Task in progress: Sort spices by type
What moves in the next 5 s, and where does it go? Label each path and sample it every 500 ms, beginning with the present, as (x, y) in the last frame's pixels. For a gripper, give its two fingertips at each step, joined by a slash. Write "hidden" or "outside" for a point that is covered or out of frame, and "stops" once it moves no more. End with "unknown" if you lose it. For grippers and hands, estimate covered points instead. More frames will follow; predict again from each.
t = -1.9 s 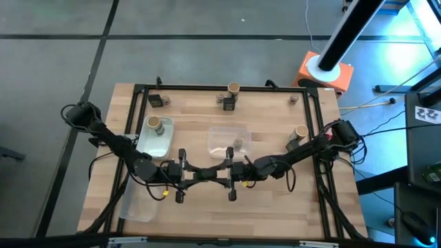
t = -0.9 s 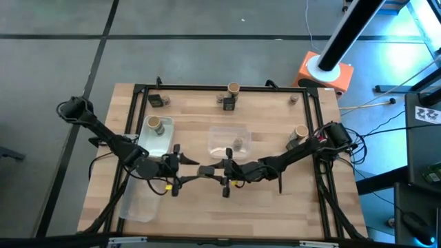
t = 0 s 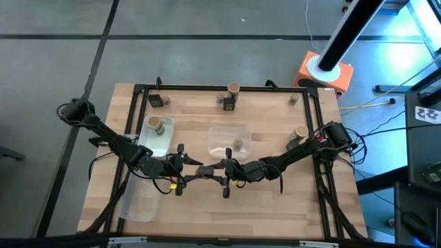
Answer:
black spice box: (205, 172) (192, 175) (180, 179) (168, 184) (155, 189) (152, 186) (153, 184) (153, 183) (152, 183) stops
robot's left gripper: (203, 165)/(203, 175) (204, 167)/(204, 173) (187, 171)/(187, 177) (167, 177)/(166, 183) (157, 183)/(155, 189) (153, 181)/(153, 186) (154, 180)/(153, 186) (153, 180)/(153, 187) (154, 179)/(155, 185) (156, 176)/(157, 185) (153, 178)/(153, 188)
robot's right gripper: (204, 174)/(205, 168) (204, 175)/(205, 167) (211, 186)/(211, 177) (213, 185)/(214, 176) stops

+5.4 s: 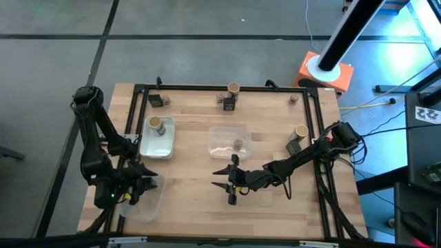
robot's left gripper: (159, 176)/(159, 186) (176, 163)/(178, 173) (181, 149)/(185, 158) (183, 143)/(187, 152) stops
robot's right gripper: (212, 182)/(213, 173) (217, 171)/(218, 162) (229, 133)/(232, 125) (266, 134)/(268, 127) (292, 143)/(297, 137) (296, 149)/(301, 143) (293, 150)/(299, 145) (294, 152)/(304, 143) (288, 156)/(299, 146) (286, 154)/(291, 148) (273, 158)/(275, 154)

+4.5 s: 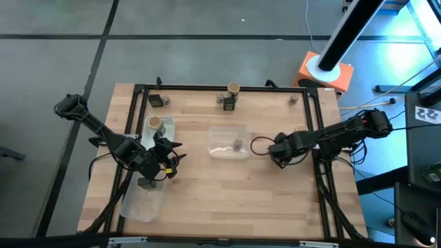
black spice box: hidden hidden (252, 167) (233, 172) (224, 171) (222, 172) stops
robot's left gripper: (183, 145)/(187, 154) (183, 145)/(187, 154) (184, 145)/(187, 154) (184, 147)/(188, 156) (184, 148)/(188, 157) (184, 149)/(187, 158) (184, 149)/(187, 158) (184, 149)/(188, 158) (196, 157)/(199, 167) (212, 164)/(214, 173) (218, 167)/(219, 177)
robot's right gripper: (286, 154)/(291, 148) (273, 158)/(275, 154) (254, 171)/(255, 165) (237, 175)/(237, 169) (226, 172)/(226, 167) (227, 175)/(226, 170) (225, 177)/(224, 171) (227, 179)/(226, 168) (243, 184)/(242, 172) (243, 187)/(243, 176) (241, 182)/(242, 171)

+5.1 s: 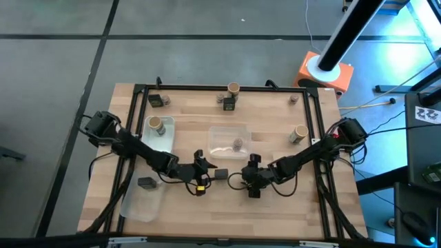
black spice box: (221, 174) (221, 174) (210, 178) (196, 184) (182, 190) (167, 190) (156, 190) (156, 188) stops
robot's left gripper: (218, 168)/(219, 178) (219, 168)/(220, 177) (220, 173)/(220, 178) (204, 181)/(203, 187) (182, 184)/(181, 191) (162, 184)/(161, 190) (155, 186)/(154, 192) stops
robot's right gripper: (241, 182)/(242, 170) (240, 180)/(242, 168) (240, 179)/(242, 168) (239, 178)/(241, 167) (237, 176)/(240, 165) stops

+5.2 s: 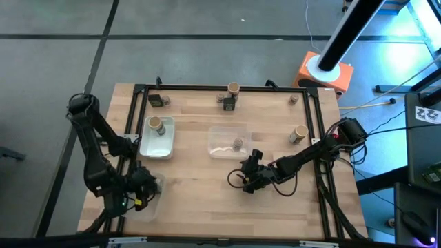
robot's left gripper: (157, 179)/(159, 190) (171, 167)/(175, 178) (184, 149)/(188, 160) (186, 137)/(190, 147) (184, 129)/(188, 139) (190, 125)/(193, 135) stops
robot's right gripper: (237, 174)/(240, 163) (238, 180)/(240, 168) (243, 176)/(244, 164) (256, 131)/(262, 121) (273, 105)/(282, 98) (286, 96)/(295, 91) (290, 95)/(299, 90) (290, 100)/(299, 95) (286, 102)/(295, 97) (281, 106)/(288, 102) (282, 107)/(289, 104)

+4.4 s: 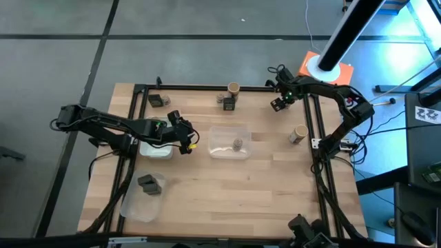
small glass spice jar: hidden hidden hidden hidden (244, 114) (233, 127) (229, 137) (229, 141) (232, 140) stops
robot's right gripper: (280, 106)/(289, 101) (282, 107)/(289, 104) (279, 108)/(285, 104) (267, 106)/(272, 101) (245, 113)/(248, 106) (231, 130)/(233, 122) (226, 142)/(227, 135) (227, 145)/(228, 138) (235, 141)/(236, 134) (236, 140)/(238, 133) (236, 141)/(238, 130)

